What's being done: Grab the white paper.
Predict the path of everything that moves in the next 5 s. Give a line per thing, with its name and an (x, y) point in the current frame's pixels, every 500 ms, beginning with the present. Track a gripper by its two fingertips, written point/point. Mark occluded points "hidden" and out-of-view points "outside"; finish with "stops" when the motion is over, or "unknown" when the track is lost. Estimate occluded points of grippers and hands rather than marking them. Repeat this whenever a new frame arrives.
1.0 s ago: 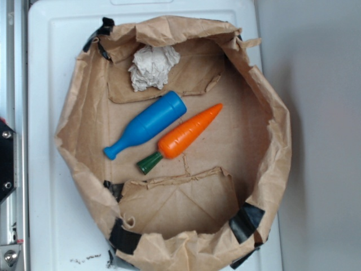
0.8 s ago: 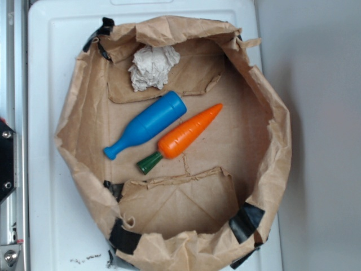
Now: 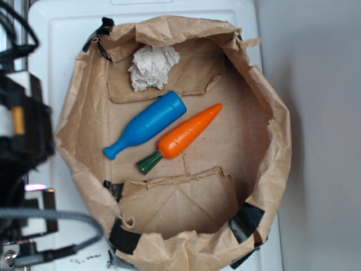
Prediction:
black robot gripper: (48, 133)/(50, 195) (104, 125)/(99, 173) (116, 123)/(109, 168) (148, 116)/(142, 166) (178, 99)/(175, 153) (173, 75)/(174, 127) (182, 71)/(183, 120) (188, 66)/(188, 114) (180, 58)/(182, 106) (173, 50)/(177, 99) (151, 55)/(162, 100)

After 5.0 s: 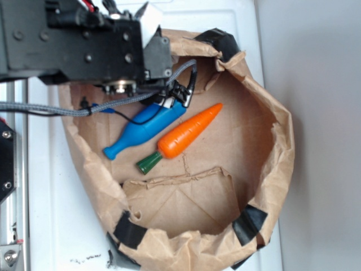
crumpled white paper: hidden hidden (165, 64) (172, 63) (172, 62) (165, 61) hidden (172, 53) (178, 49) (180, 49) (182, 51)
blue plastic bottle: (148, 123) (155, 133) (151, 128) (151, 127) (151, 126) (150, 123) stops
orange toy carrot: (180, 138) (186, 144) (186, 142) (185, 143) (186, 144) (185, 139) stops
black robot gripper: (151, 55)/(162, 100) (159, 60)/(165, 99) (172, 62)/(172, 103) (176, 66)/(177, 100) (169, 70)/(174, 99) (164, 67)/(175, 100) (168, 55)/(182, 86) (177, 45)/(193, 81) (181, 44)/(199, 80) (184, 44)/(200, 77) (186, 47)/(197, 75)

